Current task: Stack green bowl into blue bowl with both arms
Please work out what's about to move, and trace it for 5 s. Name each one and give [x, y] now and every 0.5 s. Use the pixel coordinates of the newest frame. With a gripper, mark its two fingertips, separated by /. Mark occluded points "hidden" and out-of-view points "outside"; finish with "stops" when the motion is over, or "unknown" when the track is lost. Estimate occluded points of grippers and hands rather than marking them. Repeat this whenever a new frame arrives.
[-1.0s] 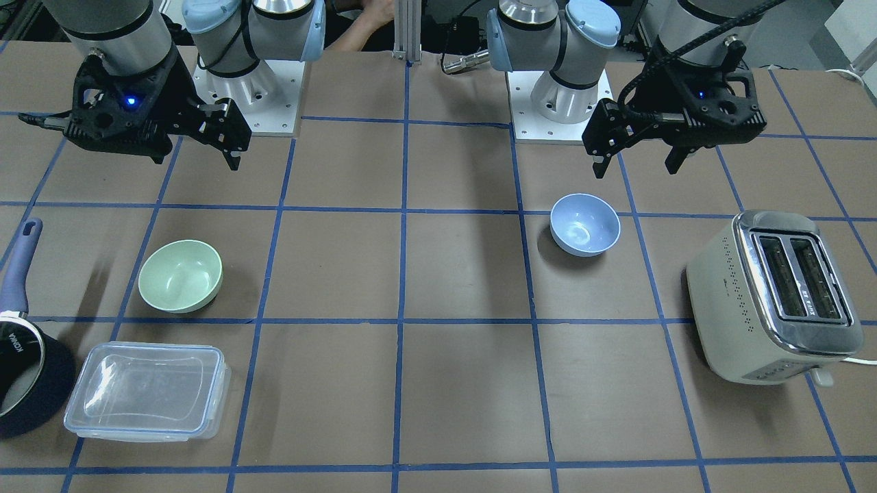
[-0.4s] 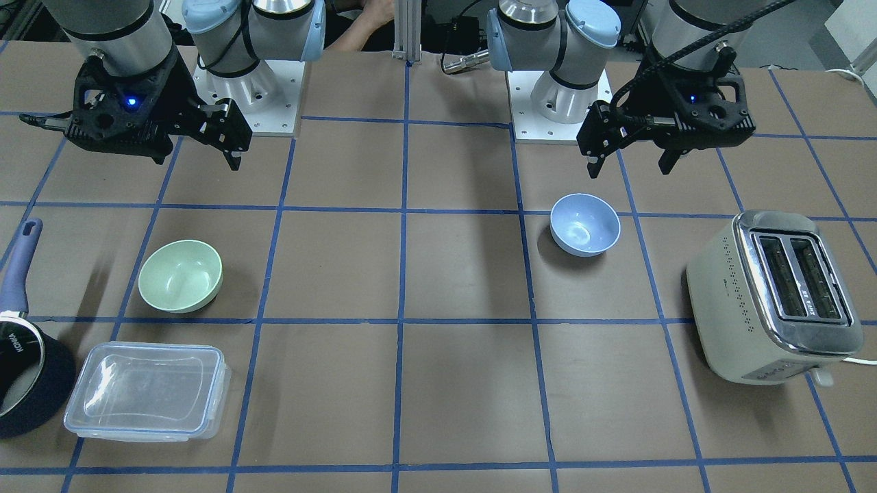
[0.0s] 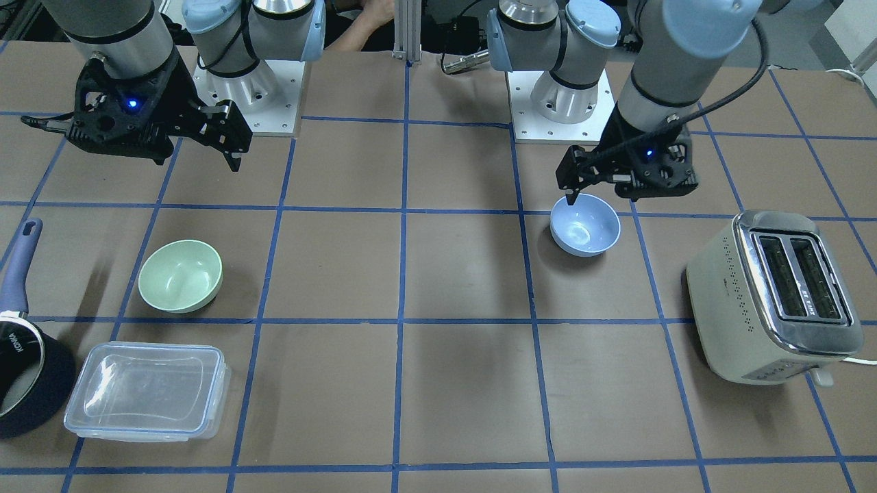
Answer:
green bowl: [180, 275] [180, 275] [180, 275] [180, 275] [180, 275] [183, 279] [182, 282] [170, 282] [199, 283] [260, 286] [343, 297]
blue bowl: [585, 225] [585, 225] [585, 226] [582, 231] [574, 242] [501, 270] [441, 292] [417, 304] [407, 310] stops
robot's left gripper: [630, 196]/[572, 200] [586, 215]/[539, 217] [569, 217]/[531, 219] [556, 228]/[549, 229] [536, 246]/[533, 247] [462, 277]/[459, 277] [401, 300]/[398, 300] [384, 307]/[381, 307] [397, 306]/[360, 307] [532, 301]/[473, 299] [624, 235]/[560, 232]
robot's right gripper: [235, 167]/[167, 161] [191, 188]/[125, 178] [125, 247]/[67, 237] [158, 279]/[107, 271] [178, 285]/[131, 279] [170, 285]/[151, 284] [148, 285]/[145, 285] [123, 284]/[120, 284] [152, 284]/[150, 284] [221, 292]/[218, 292] [320, 308]/[317, 308]

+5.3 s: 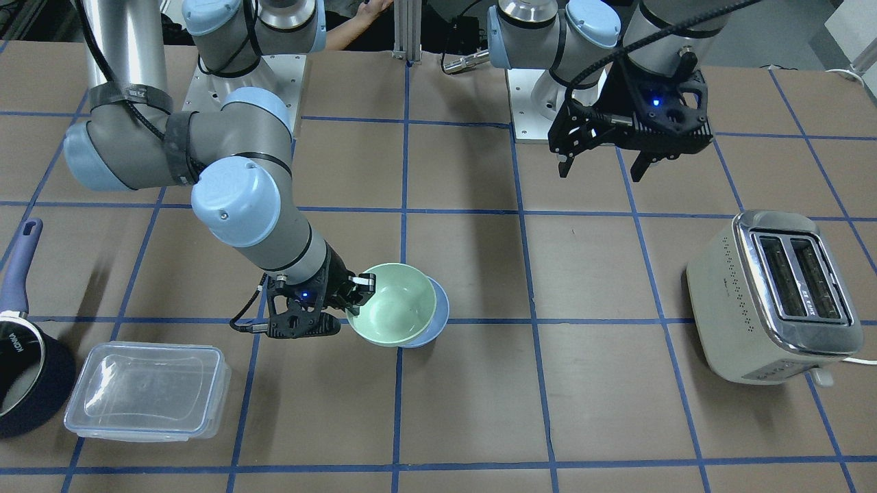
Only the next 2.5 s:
green bowl: [392, 304] [405, 302] stops
robot's right gripper: [354, 309]/[351, 309] [377, 305]/[374, 305] [380, 303]/[368, 304] [354, 298]/[302, 297] [256, 238]/[191, 234] [237, 200]/[169, 196]

